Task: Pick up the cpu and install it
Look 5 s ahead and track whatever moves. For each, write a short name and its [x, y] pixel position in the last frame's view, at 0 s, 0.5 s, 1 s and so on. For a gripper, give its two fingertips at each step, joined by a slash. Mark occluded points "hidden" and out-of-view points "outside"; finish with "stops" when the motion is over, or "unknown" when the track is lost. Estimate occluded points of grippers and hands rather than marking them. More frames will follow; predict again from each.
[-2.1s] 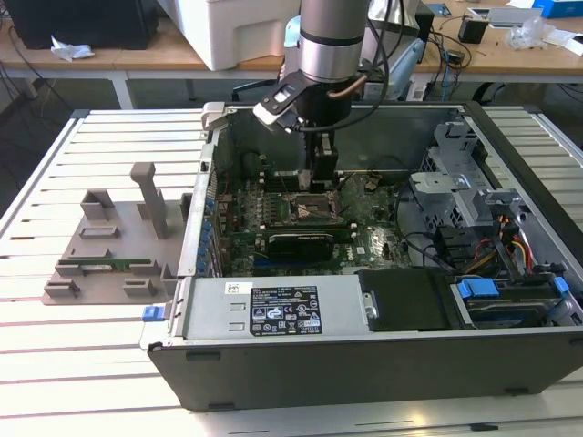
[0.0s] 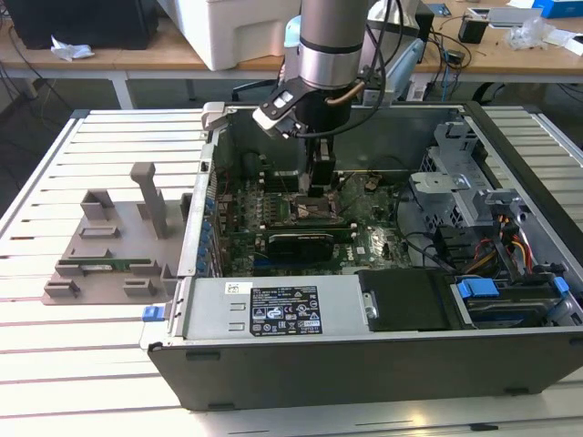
square silver CPU: [314, 188] [314, 192] [314, 196] [313, 200] [313, 202] stops
black robot gripper: [315, 196]/[314, 180] [315, 199]/[314, 184] [315, 203]/[314, 188] [314, 207]/[313, 191] [314, 210]/[313, 194] stops

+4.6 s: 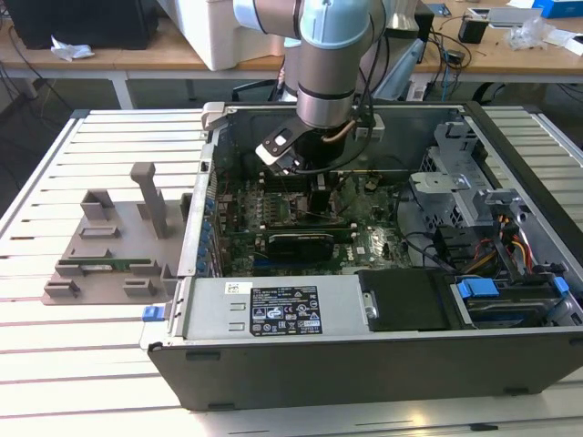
black robot gripper: [312, 215]/[312, 199] [312, 212]/[312, 195] [312, 208]/[312, 195] [312, 202]/[312, 198] [314, 199]/[314, 195] [317, 196]/[317, 192] [320, 193]/[320, 189] [322, 184]/[322, 180] [323, 173]/[323, 169] [324, 163]/[324, 159] [324, 153]/[324, 149]

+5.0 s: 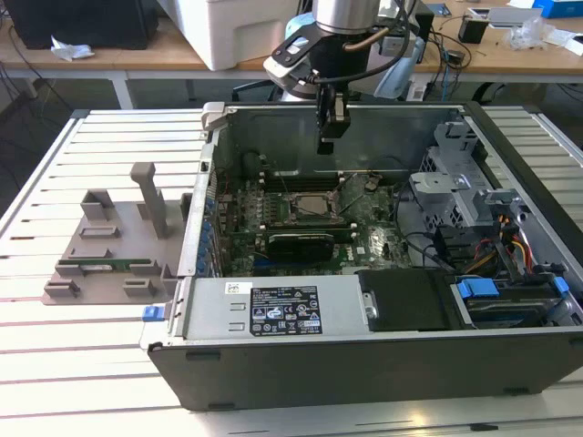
black robot gripper: [324, 153]/[324, 149] [324, 153]/[324, 149] [328, 153]/[328, 149] [341, 153]/[341, 149] [355, 154]/[354, 150] [364, 158]/[363, 155] [368, 164]/[367, 160] [368, 170]/[367, 166] [369, 175]/[368, 172] [369, 181]/[369, 178] [365, 185]/[364, 182]

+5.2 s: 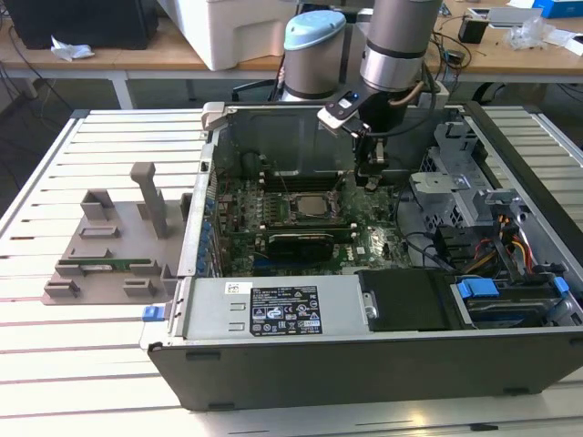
hinged metal CPU socket cover: [343, 190] [340, 190] [338, 189] [336, 188] [334, 188] [332, 188] [319, 198] [312, 204] stops
black robot gripper: [361, 186]/[360, 182] [357, 186]/[357, 182] [354, 186]/[353, 182] [351, 186]/[350, 182] [348, 186]/[347, 182] [345, 186]/[344, 182] [342, 186]/[341, 183] [338, 187]/[337, 183] [333, 187]/[332, 183] [326, 187]/[326, 184] [322, 189]/[321, 186]

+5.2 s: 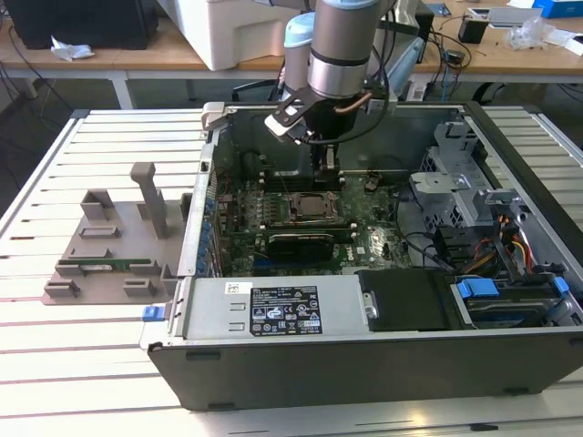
black robot gripper: [320, 190]/[319, 187] [311, 194]/[310, 190] [303, 198]/[303, 194] [295, 202]/[295, 198] [299, 202]/[299, 198] [302, 202]/[302, 198] [306, 201]/[306, 198] [308, 201]/[308, 198] [306, 203]/[306, 199] [304, 204]/[304, 200] [302, 205]/[302, 202]

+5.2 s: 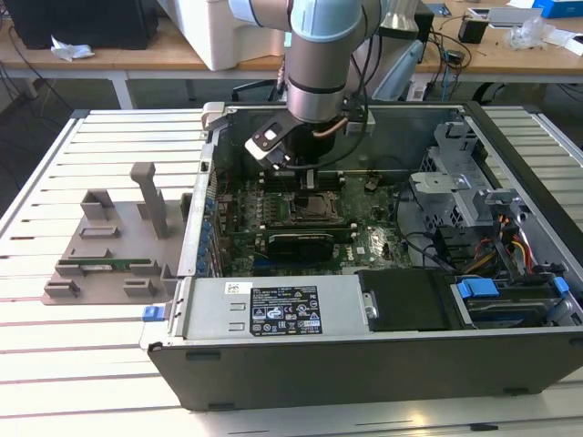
black robot gripper: [302, 206]/[302, 202] [314, 203]/[314, 199] [318, 190]/[318, 187] [321, 172]/[321, 168] stops

